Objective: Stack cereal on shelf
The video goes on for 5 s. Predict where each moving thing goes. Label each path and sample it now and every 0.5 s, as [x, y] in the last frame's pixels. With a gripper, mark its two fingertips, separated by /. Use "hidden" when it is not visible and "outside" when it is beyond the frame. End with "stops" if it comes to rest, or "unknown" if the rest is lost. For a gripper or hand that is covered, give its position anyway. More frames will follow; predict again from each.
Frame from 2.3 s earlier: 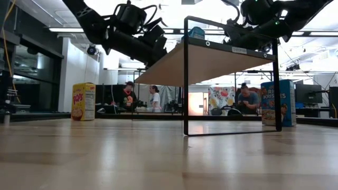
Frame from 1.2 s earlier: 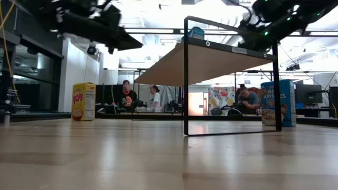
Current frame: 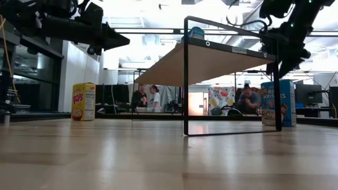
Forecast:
blue Rice Krispies box: [278, 103] [278, 103] [278, 103] [259, 58] [230, 28] [202, 26] [175, 25] [174, 36] [175, 42] [175, 43] [175, 45]
robot's right gripper: [266, 75]/[277, 79] [269, 90]/[280, 92] [271, 92]/[278, 94] [262, 60]/[266, 63] outside outside [176, 15]/[182, 20] [174, 25]/[181, 30] [174, 33]/[181, 36] [174, 32]/[181, 36] [170, 31]/[183, 36]

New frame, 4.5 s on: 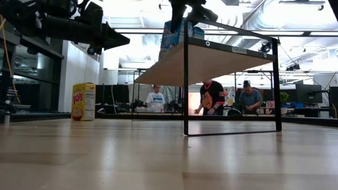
robot's left gripper: [130, 41]/[130, 41] [130, 41]/[130, 41] [130, 42]/[130, 41] [130, 41]/[130, 41] [130, 39]/[130, 38] [144, 46]/[144, 46] [151, 39]/[151, 39] [150, 40]/[150, 40] [150, 40]/[150, 40] [155, 45]/[155, 45] [167, 53]/[167, 53]
robot's right gripper: [174, 32]/[181, 36] [170, 31]/[183, 36] [166, 22]/[178, 29] [195, 7]/[203, 11] [228, 52]/[228, 52] [210, 54]/[210, 54] [209, 52]/[209, 52] [208, 51]/[208, 51] [207, 48]/[207, 48] [199, 51]/[199, 51] [199, 52]/[199, 52]

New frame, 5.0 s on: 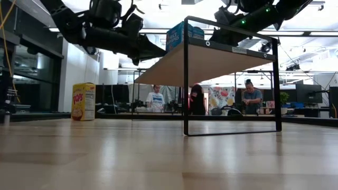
robot's left gripper: [167, 53]/[167, 53] [167, 54]/[167, 54] [156, 51]/[156, 51] [133, 34]/[133, 34] [120, 34]/[120, 34] [120, 34]/[120, 34] [120, 38]/[120, 38] [116, 46]/[119, 43] stops
robot's right gripper: [199, 52]/[199, 52] [200, 53]/[200, 53] [211, 48]/[211, 48] [225, 49]/[225, 49] [237, 38]/[237, 38] [240, 39]/[240, 39] [241, 36]/[241, 36] [242, 37]/[243, 39] [240, 34]/[244, 41] [248, 38]/[255, 46] [253, 37]/[266, 47]

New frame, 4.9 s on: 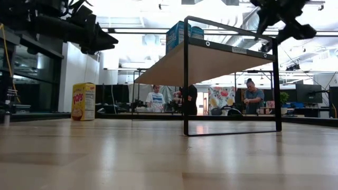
yellow Pops box: hidden hidden hidden hidden hidden hidden hidden hidden hidden [214, 1] [234, 7]
robot's left gripper: [115, 47]/[118, 42] [115, 44]/[118, 40] [115, 44]/[118, 41] [116, 44]/[119, 40] [116, 44]/[119, 40] [116, 44]/[119, 40] [116, 43]/[119, 39] [117, 41]/[119, 36] [116, 32]/[117, 26] [113, 23]/[112, 15] [113, 23]/[112, 15]
robot's right gripper: [255, 41]/[267, 50] [288, 36]/[309, 38] outside outside outside outside outside outside outside outside outside/[244, 6]

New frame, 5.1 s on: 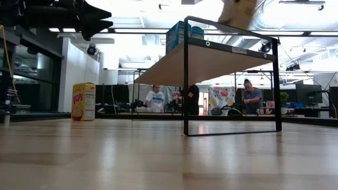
yellow Pops box: [239, 8] [230, 21] [231, 26] [231, 27] [229, 32] stops
robot's left gripper: [113, 23]/[112, 15] [113, 24]/[112, 16] [113, 24]/[112, 16] [113, 24]/[112, 16] [113, 24]/[112, 16] [113, 25]/[112, 17] [113, 27]/[111, 18] [117, 35]/[120, 30] [122, 46]/[124, 42] [105, 68]/[109, 66] [95, 72]/[89, 73]
robot's right gripper: [238, 4]/[245, 9] [227, 25]/[235, 28] [228, 31]/[236, 34] [227, 30]/[237, 34] [223, 27]/[238, 35] outside/[225, 1] outside [259, 17]/[268, 25] [256, 20]/[262, 30] [248, 26]/[252, 37] [248, 32]/[251, 43]

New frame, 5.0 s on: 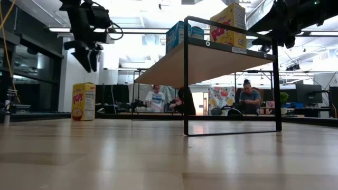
robot's left gripper: [95, 72]/[89, 73] [90, 78]/[83, 79] [90, 82]/[82, 83] [90, 80]/[82, 82] [90, 79]/[82, 81] [90, 81]/[81, 83] [89, 93]/[80, 94] [86, 96]/[78, 97] stops

